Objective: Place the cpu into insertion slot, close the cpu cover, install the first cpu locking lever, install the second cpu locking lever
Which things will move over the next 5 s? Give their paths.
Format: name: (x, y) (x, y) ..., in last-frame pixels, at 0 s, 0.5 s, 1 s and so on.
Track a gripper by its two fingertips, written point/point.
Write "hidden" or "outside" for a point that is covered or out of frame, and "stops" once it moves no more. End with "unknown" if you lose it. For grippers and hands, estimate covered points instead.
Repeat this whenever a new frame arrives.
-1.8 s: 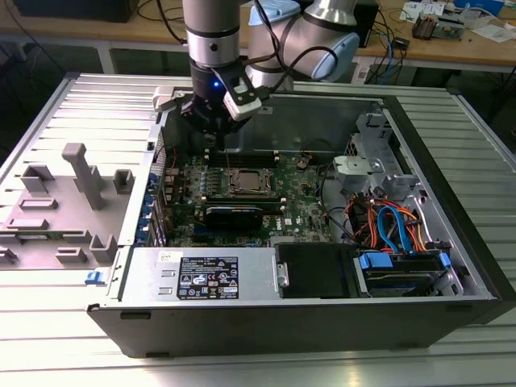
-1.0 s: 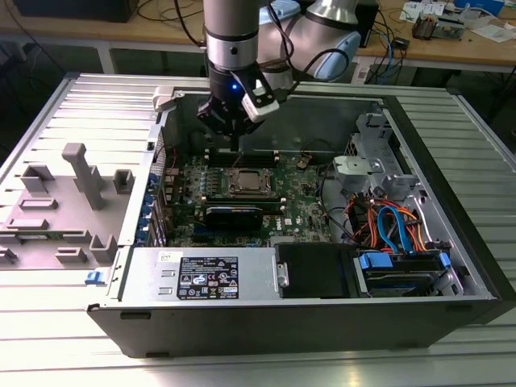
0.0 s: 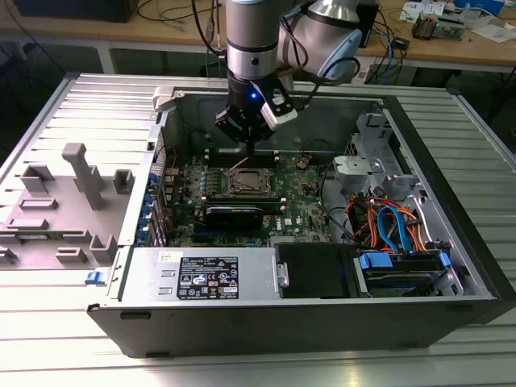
gripper: (250, 155)/(249, 155) (252, 157)/(252, 157) (254, 159)/(254, 159) (254, 160)/(254, 160) (251, 159)/(251, 159) (250, 159)/(249, 159) (250, 159)/(250, 159) (252, 160)/(252, 160) (254, 161)/(254, 161) stops

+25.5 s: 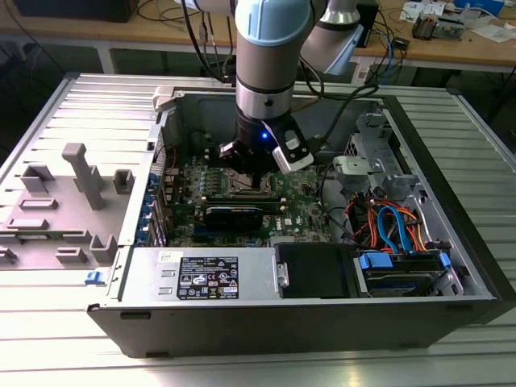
gripper: (256, 185)/(256, 185) (253, 185)/(253, 185) (252, 188)/(252, 188) (252, 187)/(252, 187) (249, 188)/(249, 188) (244, 189)/(244, 189) (241, 191)/(241, 191) (239, 192)/(239, 192) (237, 193)/(237, 193) (235, 193)/(235, 193) (230, 194)/(230, 194)

